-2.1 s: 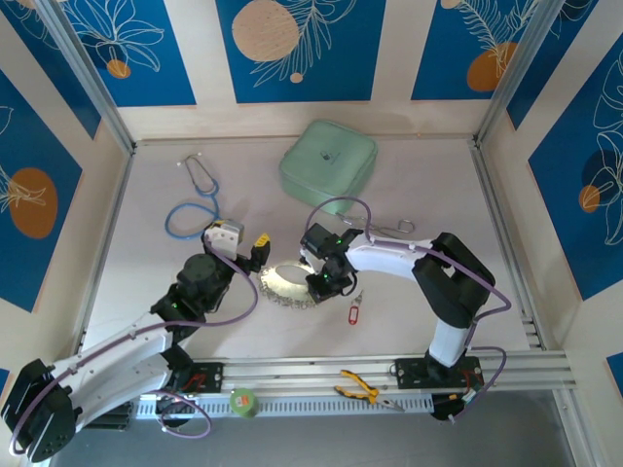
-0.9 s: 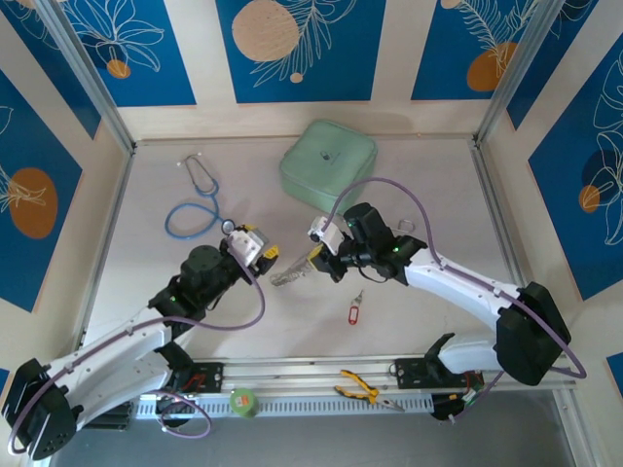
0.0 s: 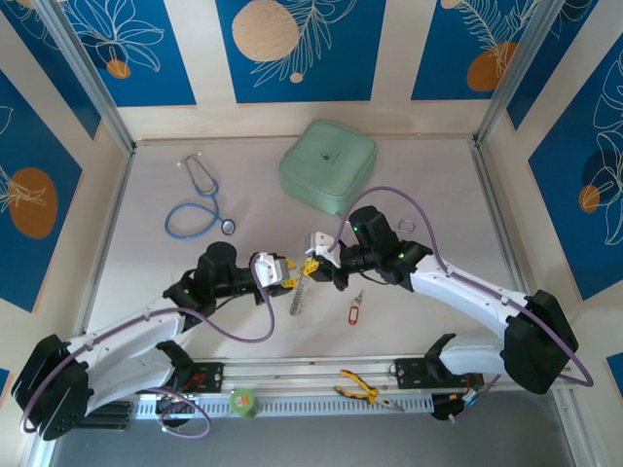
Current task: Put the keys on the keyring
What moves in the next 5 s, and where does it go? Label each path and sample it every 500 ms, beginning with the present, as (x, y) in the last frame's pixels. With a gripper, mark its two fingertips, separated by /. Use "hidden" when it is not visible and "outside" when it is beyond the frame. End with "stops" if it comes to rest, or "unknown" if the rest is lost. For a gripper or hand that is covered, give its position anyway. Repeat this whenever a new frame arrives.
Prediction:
robot's left gripper: (295, 267)/(297, 278) (298, 269)/(300, 276) (298, 275)/(298, 276) (295, 272)/(295, 273) (294, 274)/(294, 275) (293, 279)/(293, 280) (294, 279)/(294, 280) (294, 279)/(295, 279) (295, 280)/(295, 280) (288, 278)/(291, 291) (289, 276)/(292, 288)
robot's right gripper: (303, 270)/(303, 270) (302, 272)/(302, 272) (304, 281)/(304, 272) (314, 278)/(314, 269) (308, 277)/(307, 268) (308, 274)/(308, 267) (306, 285)/(305, 275) stops

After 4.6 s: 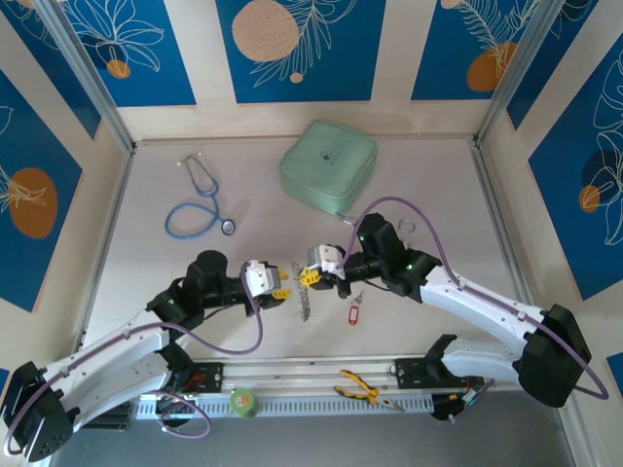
robot's left gripper: (287, 278)/(290, 290) (291, 275)/(293, 288) (296, 278)/(297, 282) (295, 279)/(295, 280) (295, 278)/(295, 279) (295, 278)/(295, 278) (295, 276)/(295, 277) (288, 271)/(290, 282) (295, 270)/(297, 281) stops

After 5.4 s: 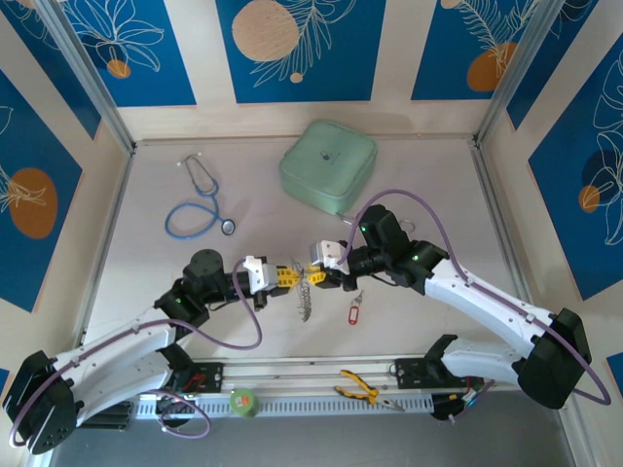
robot's right gripper: (308, 278)/(307, 272) (308, 281)/(307, 273) (304, 278)/(304, 278) (302, 278)/(302, 277) (314, 271)/(316, 260) (353, 293)/(363, 293) (349, 299)/(363, 299) (350, 301)/(361, 301) (360, 301)/(361, 301) (353, 302)/(365, 300) (355, 301)/(366, 300)

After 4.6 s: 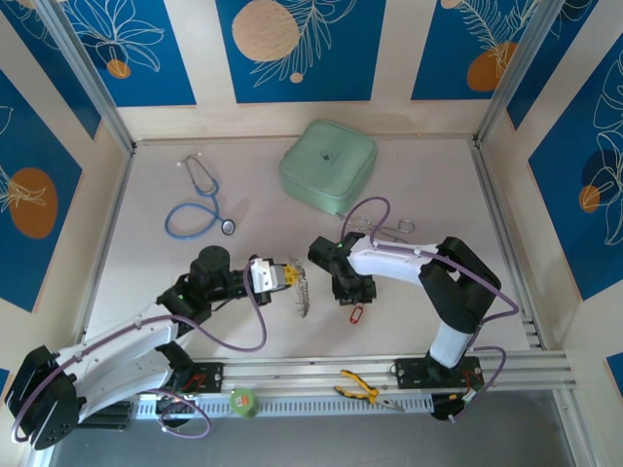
key with red tag: (357, 308) (358, 309) (356, 307) (352, 304) (348, 300) (347, 298) (347, 298) (347, 297) (334, 283) (323, 278) (314, 276)
robot's right gripper: (354, 301)/(364, 300) (355, 302)/(366, 301) (364, 304)/(364, 304) (347, 292)/(348, 292) (344, 295)/(345, 295) (342, 295)/(348, 295) (341, 292)/(346, 292) (344, 291)/(345, 291) (335, 269)/(335, 269) (319, 272)/(319, 272) (306, 270)/(306, 270)

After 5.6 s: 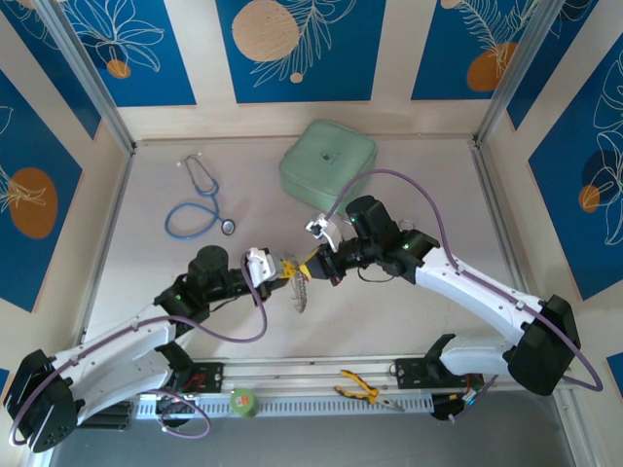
robot's right gripper: (302, 267)/(302, 266) (304, 265)/(304, 265) (304, 264)/(311, 257) (318, 272)/(321, 258) (310, 277)/(310, 265) (308, 276)/(308, 271) (310, 274)/(310, 274) (307, 271)/(307, 271) (311, 276)/(310, 265) (308, 271)/(308, 271) (309, 275)/(308, 275)

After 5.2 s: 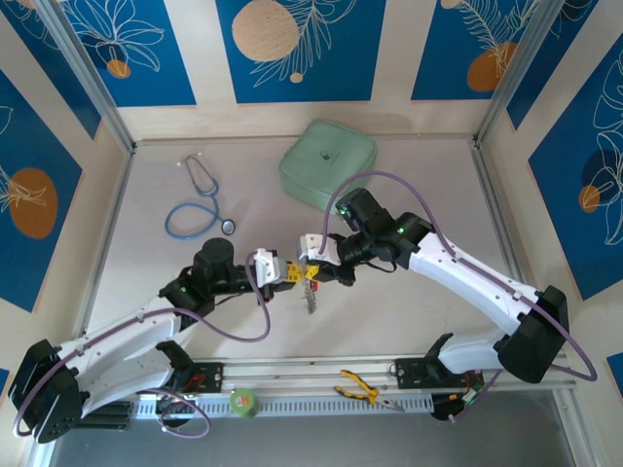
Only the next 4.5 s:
robot's right gripper: (308, 275)/(308, 274) (315, 277)/(315, 263) (313, 274)/(313, 265) (316, 270)/(316, 269) (318, 280)/(318, 267) (312, 276)/(312, 267) (312, 275)/(312, 274) (310, 274)/(310, 274) (317, 274)/(316, 260) (313, 275)/(312, 267)

